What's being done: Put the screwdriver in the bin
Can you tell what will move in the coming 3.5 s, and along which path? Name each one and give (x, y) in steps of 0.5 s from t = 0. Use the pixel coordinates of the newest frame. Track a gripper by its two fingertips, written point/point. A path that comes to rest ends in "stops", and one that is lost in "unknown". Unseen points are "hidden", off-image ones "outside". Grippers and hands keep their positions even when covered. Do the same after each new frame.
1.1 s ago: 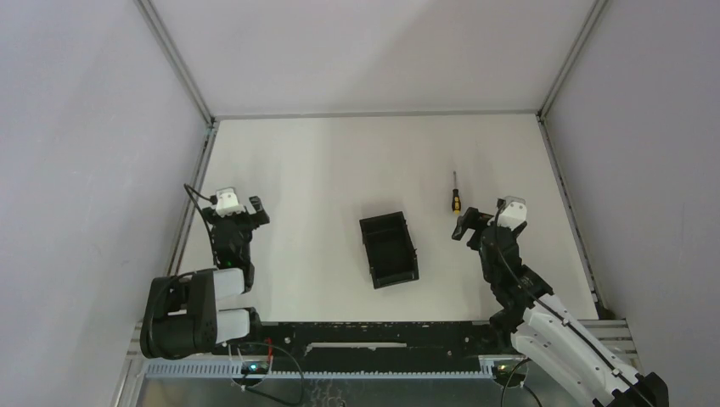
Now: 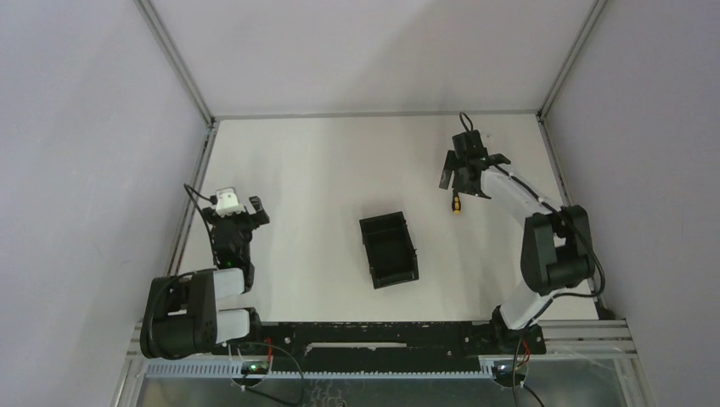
black and yellow screwdriver: (456, 196) (456, 195) (460, 186) (420, 207) (406, 237) (397, 256) stops
right gripper: (442, 188)/(480, 196) (446, 199)/(469, 203) (454, 191)/(466, 194) (417, 215)/(427, 214) (404, 245)/(412, 241) (395, 263)/(405, 257) (387, 268)/(407, 257) (391, 249)/(431, 239)

